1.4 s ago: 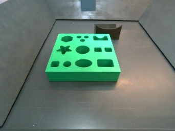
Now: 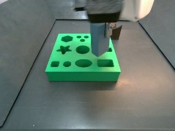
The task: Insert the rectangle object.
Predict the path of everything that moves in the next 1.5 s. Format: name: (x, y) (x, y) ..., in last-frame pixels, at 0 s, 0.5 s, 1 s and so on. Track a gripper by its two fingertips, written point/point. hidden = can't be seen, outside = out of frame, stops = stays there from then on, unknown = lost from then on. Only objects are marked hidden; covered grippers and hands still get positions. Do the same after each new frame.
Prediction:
blue rectangular block: (100, 38) (105, 38) (112, 46) (108, 50)
robot gripper: (109, 36)/(98, 32) (113, 39)/(106, 33) (118, 48)/(113, 41) (113, 52)/(109, 45)

